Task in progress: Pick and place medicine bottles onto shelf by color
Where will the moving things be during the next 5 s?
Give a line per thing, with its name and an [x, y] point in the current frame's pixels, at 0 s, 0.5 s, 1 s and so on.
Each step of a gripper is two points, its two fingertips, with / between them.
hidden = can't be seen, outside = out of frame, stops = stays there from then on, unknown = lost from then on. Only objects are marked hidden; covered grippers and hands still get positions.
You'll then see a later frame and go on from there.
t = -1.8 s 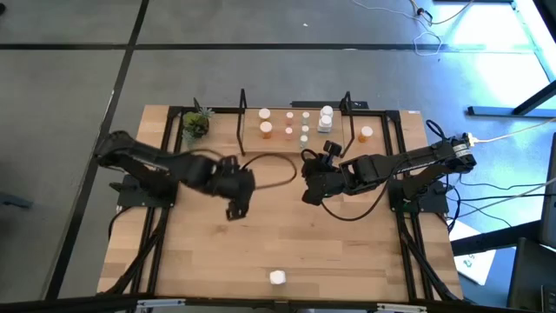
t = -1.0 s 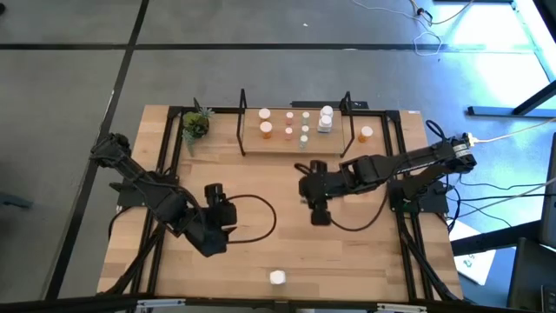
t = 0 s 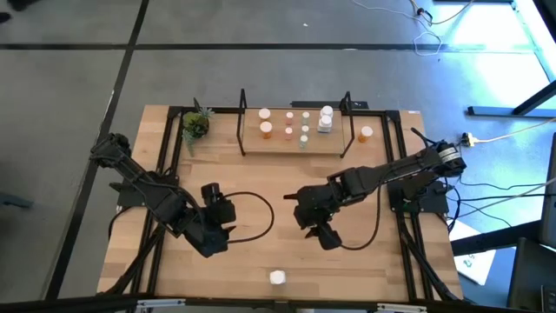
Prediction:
robot's left gripper: [232, 207]/[235, 226] [232, 207]/[235, 226] [230, 208]/[232, 227] [227, 214]/[228, 234] stops
robot's right gripper: [307, 239]/[303, 231] [302, 237]/[296, 224] [292, 259]/[285, 244] [283, 276]/[277, 261] [280, 281]/[275, 266] [282, 286]/[276, 272] stops

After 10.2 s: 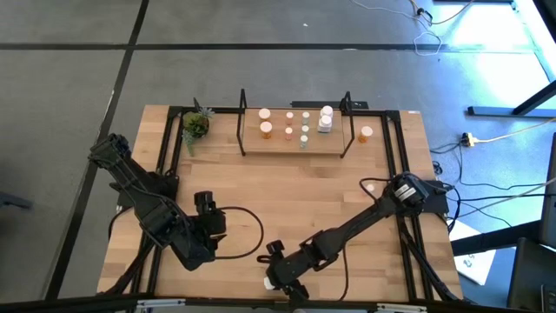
white medicine bottle: [273, 282] [273, 282] [272, 280] [271, 279] [271, 276] [273, 264] [281, 233] [293, 197] [301, 183] [316, 171] [322, 149]
robot's left gripper: [225, 214]/[226, 234] [225, 214]/[226, 234] [224, 215]/[225, 235] [221, 221]/[221, 241] [220, 222]/[220, 242] [221, 222]/[220, 242] [221, 222]/[220, 242] [221, 221]/[220, 241] [222, 218]/[221, 238] [226, 211]/[226, 230] [233, 194]/[235, 213]
robot's right gripper: [274, 288]/[267, 273] [275, 288]/[268, 272] [274, 286]/[268, 272] [274, 284]/[269, 273] [273, 282]/[268, 271] [275, 273]/[270, 262] [283, 241]/[280, 228] [293, 204]/[292, 192] [301, 190]/[300, 178] [319, 172]/[321, 162] [322, 152]/[324, 143]

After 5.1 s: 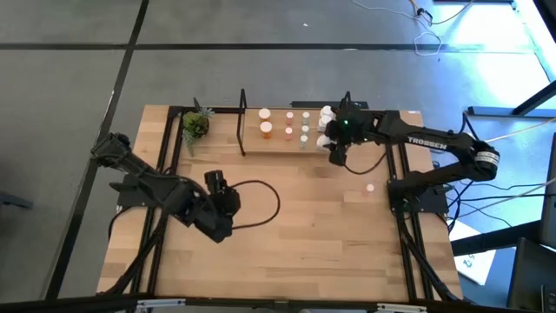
robot's left gripper: [234, 191]/[237, 210] [239, 179]/[245, 196] stops
robot's right gripper: [323, 147]/[325, 138] [323, 145]/[325, 136] [323, 145]/[325, 134] [324, 142]/[327, 131] [324, 142]/[327, 132] [323, 141]/[326, 130] [334, 151]/[336, 140] [356, 181]/[361, 171] [368, 196]/[375, 186] [370, 202]/[379, 194] [357, 204]/[368, 200]

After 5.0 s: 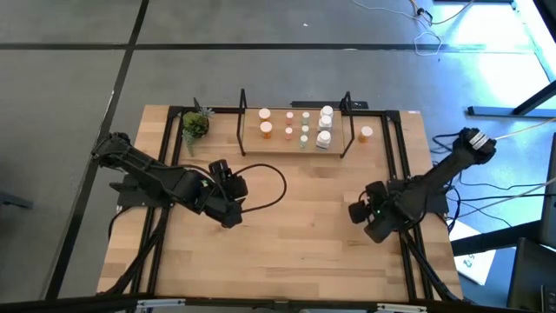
small pink bottle with white cap: hidden hidden hidden hidden hidden hidden [313, 210] [304, 214] [295, 218] [290, 220] [289, 220]
robot's right gripper: [357, 204]/[368, 200] [362, 199]/[374, 197] [363, 193]/[375, 191] [363, 189]/[374, 188] [364, 188]/[369, 187] [347, 190]/[352, 187] [309, 210]/[312, 205] [291, 223]/[292, 217] [287, 224]/[288, 218] stops

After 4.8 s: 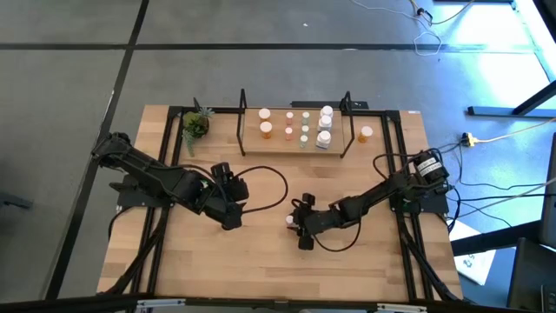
robot's left gripper: [241, 184]/[245, 202] [244, 189]/[248, 207] [271, 205]/[271, 224] [285, 207]/[285, 224] [287, 205]/[287, 222] [287, 208]/[286, 224] [289, 211]/[288, 227] stops
robot's right gripper: [288, 227]/[289, 216] [292, 223]/[293, 211] [311, 220]/[311, 207] [317, 211]/[318, 198] [322, 209]/[323, 196] [326, 207]/[327, 195] [327, 207]/[328, 194] [328, 213]/[329, 201] stops

